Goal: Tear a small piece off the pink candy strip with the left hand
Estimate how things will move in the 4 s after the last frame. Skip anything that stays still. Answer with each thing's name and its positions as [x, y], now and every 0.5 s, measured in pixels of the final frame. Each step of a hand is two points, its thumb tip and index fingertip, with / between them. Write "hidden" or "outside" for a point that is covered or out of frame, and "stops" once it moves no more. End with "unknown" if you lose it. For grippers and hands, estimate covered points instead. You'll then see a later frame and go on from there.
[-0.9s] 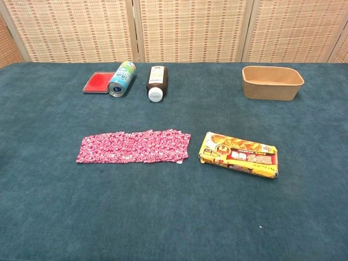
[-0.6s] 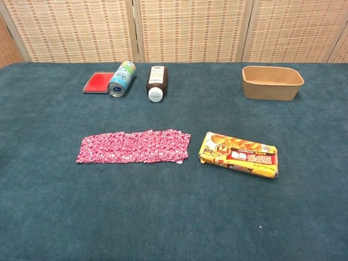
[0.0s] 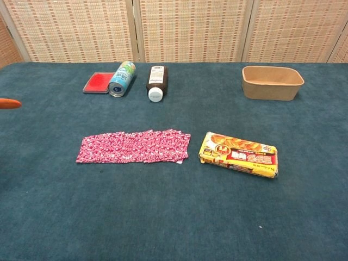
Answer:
pink patterned card: [91, 149] [91, 149] [91, 149] [91, 149] [77, 147] [41, 148] [23, 150] hidden hidden
left robot hand: [0, 120]/[21, 104] [32, 136]/[65, 122] [50, 148]/[86, 136] [54, 154]/[88, 143] [41, 154]/[75, 145] [13, 151]/[40, 147] [21, 144]/[52, 135] [53, 151]/[89, 140] [59, 158]/[95, 146]

